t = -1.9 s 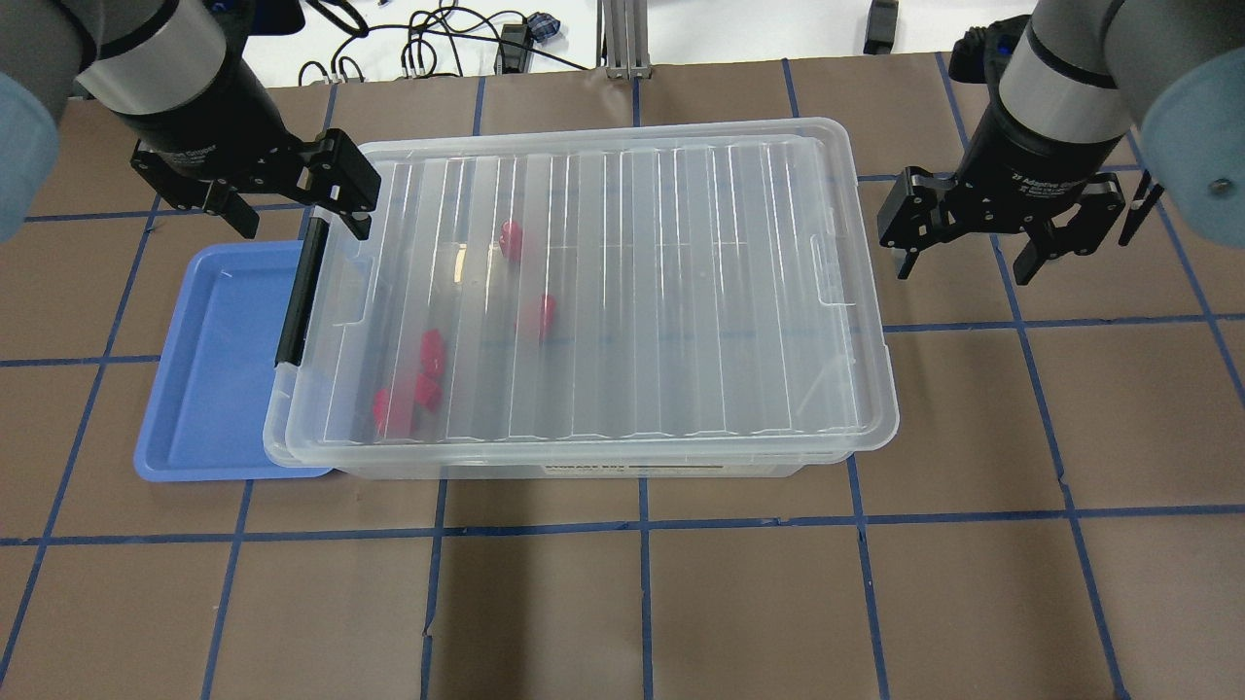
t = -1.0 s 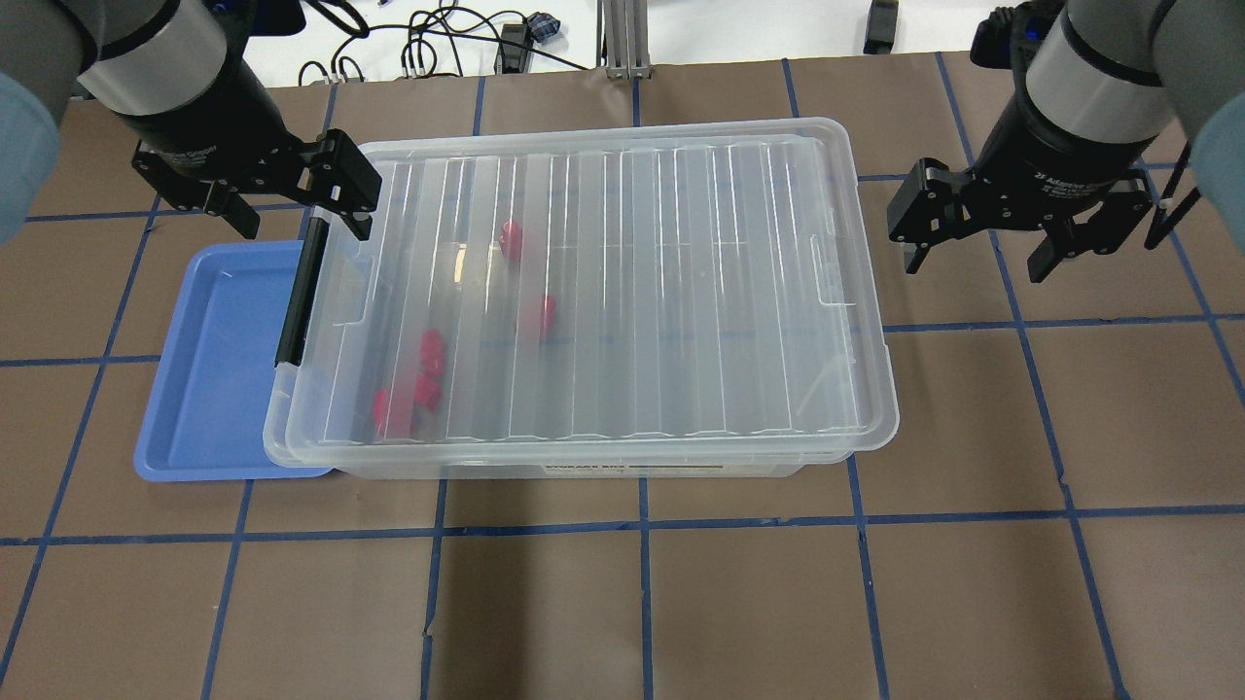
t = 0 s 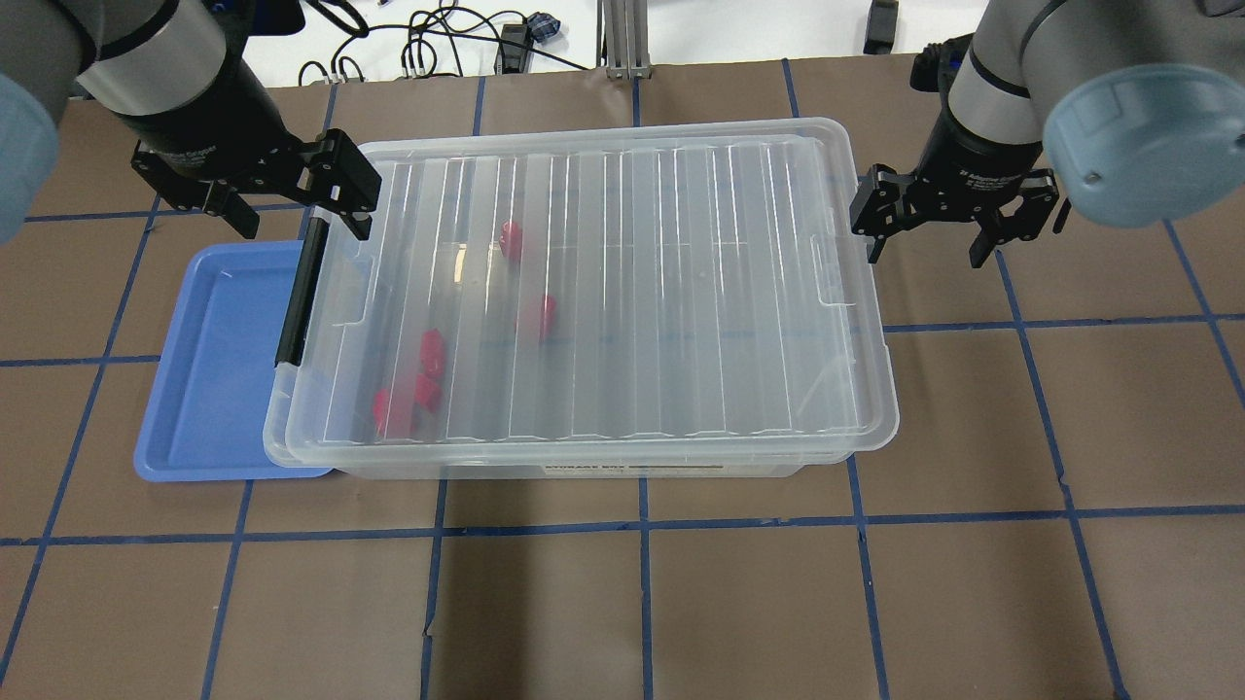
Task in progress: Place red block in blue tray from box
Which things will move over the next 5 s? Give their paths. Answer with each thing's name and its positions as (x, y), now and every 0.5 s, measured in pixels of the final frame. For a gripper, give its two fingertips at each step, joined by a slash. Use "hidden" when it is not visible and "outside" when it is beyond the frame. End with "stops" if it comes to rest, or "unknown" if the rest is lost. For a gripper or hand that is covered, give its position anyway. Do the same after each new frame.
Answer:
clear plastic box lid: (595, 290) (595, 290) (595, 290) (597, 290) (611, 288) (648, 287) (691, 285) (727, 284) (747, 284) (765, 284) (778, 284)
robot's left gripper: (260, 230)/(363, 230) (260, 230)/(363, 230) (261, 230)/(363, 230) (261, 230)/(364, 230) (261, 230)/(364, 230) (260, 231)/(363, 231) (259, 231)/(362, 231) (262, 221)/(363, 220) (303, 266)/(395, 263) (354, 303)/(433, 302) (374, 322)/(448, 321)
robot's right gripper: (877, 256)/(972, 261) (855, 255)/(942, 260) (851, 260)/(936, 264) (854, 263)/(938, 266) (865, 261)/(950, 263) (904, 256)/(991, 255) (942, 253)/(1031, 250) (992, 253)/(1082, 246) (1019, 255)/(1109, 247) (1035, 258)/(1127, 249) (1042, 258)/(1135, 249)

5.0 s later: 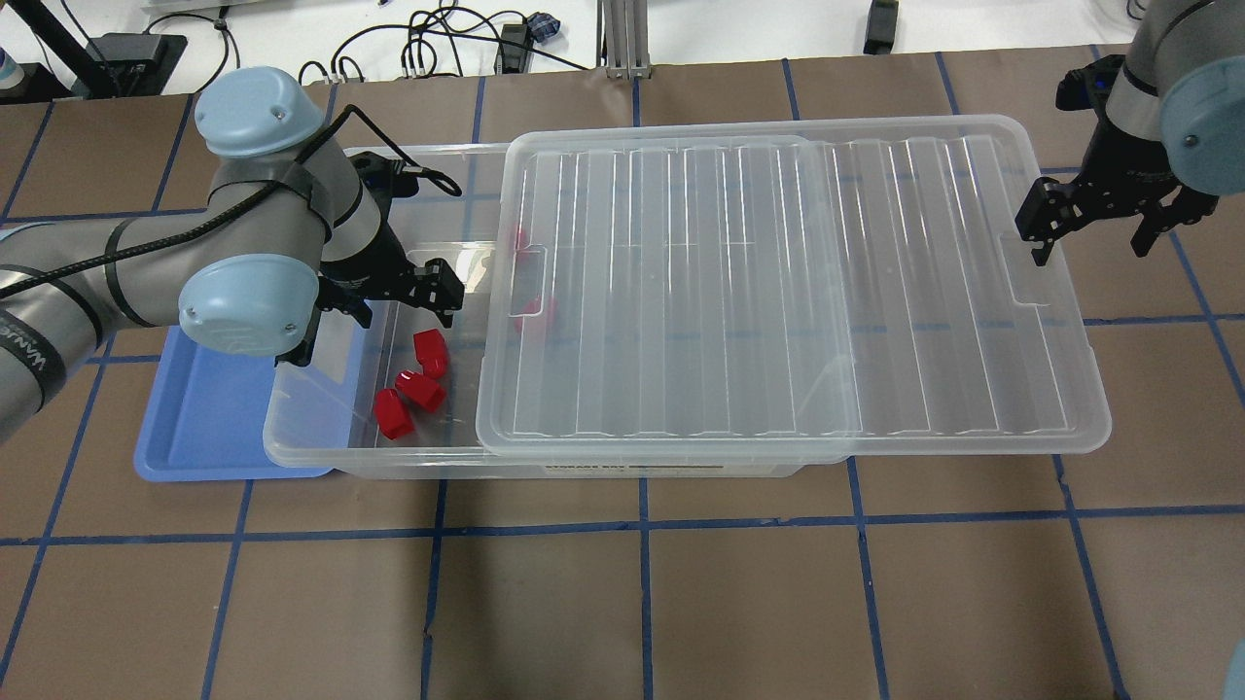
red block: (430, 352) (430, 352) (430, 352) (430, 352) (430, 352) (426, 342) (412, 306) (344, 236) (210, 260) (196, 313) (240, 348)
robot's left gripper: (373, 321)/(447, 320) (387, 336)/(458, 335) (392, 341)/(461, 338) (399, 342)/(466, 336) (408, 351)/(467, 345) (426, 359)/(454, 356) (412, 319)/(439, 315) (342, 247)/(373, 243) (216, 270)/(245, 265) (202, 324)/(227, 321) (243, 356)/(267, 353)
robot's right gripper: (1042, 258)/(1134, 249) (1047, 258)/(1141, 249) (1050, 256)/(1144, 246) (1056, 250)/(1151, 239) (1083, 201)/(1185, 188) (1093, 190)/(1200, 176) (1087, 198)/(1192, 184) (1084, 202)/(1189, 188) (1089, 207)/(1192, 191) (1120, 226)/(1221, 214) (1118, 255)/(1215, 244)

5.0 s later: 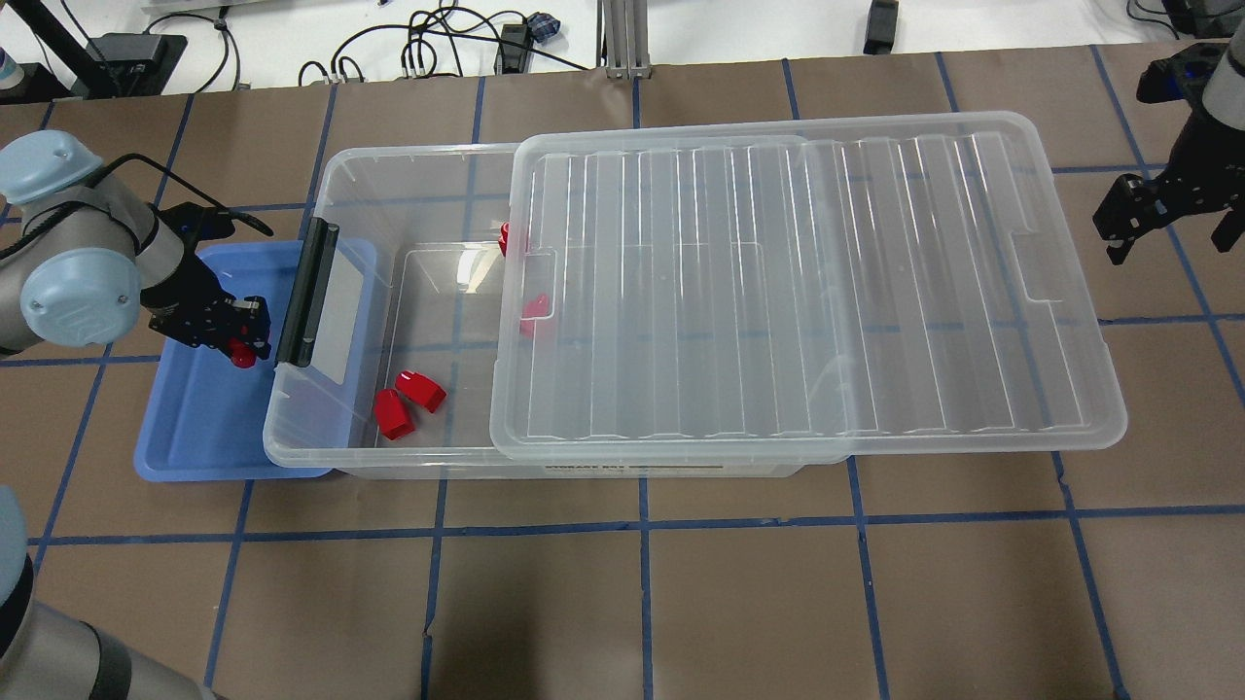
clear plastic box lid: (792, 284) (789, 284) (779, 284) (735, 284) (686, 285) (638, 287) (611, 289) stops
red block: (239, 348) (253, 354) (263, 358) stops
robot's left gripper: (243, 356)/(267, 353) (211, 329)/(268, 326) (156, 268)/(234, 259) (181, 200)/(283, 196) (236, 197)/(350, 192) (247, 184)/(358, 180) (245, 184)/(349, 181) (256, 193)/(356, 189) (274, 197)/(371, 191) (277, 207)/(373, 201) (279, 210)/(375, 204)
robot's right gripper: (1118, 254)/(1216, 243) (1101, 271)/(1196, 261) (1077, 272)/(1168, 264) (1029, 269)/(1117, 257) (962, 268)/(1047, 256) (914, 267)/(998, 254) (889, 269)/(971, 254) (892, 256)/(977, 241) (900, 259)/(996, 254) (909, 266)/(1016, 269) (908, 265)/(1017, 269)

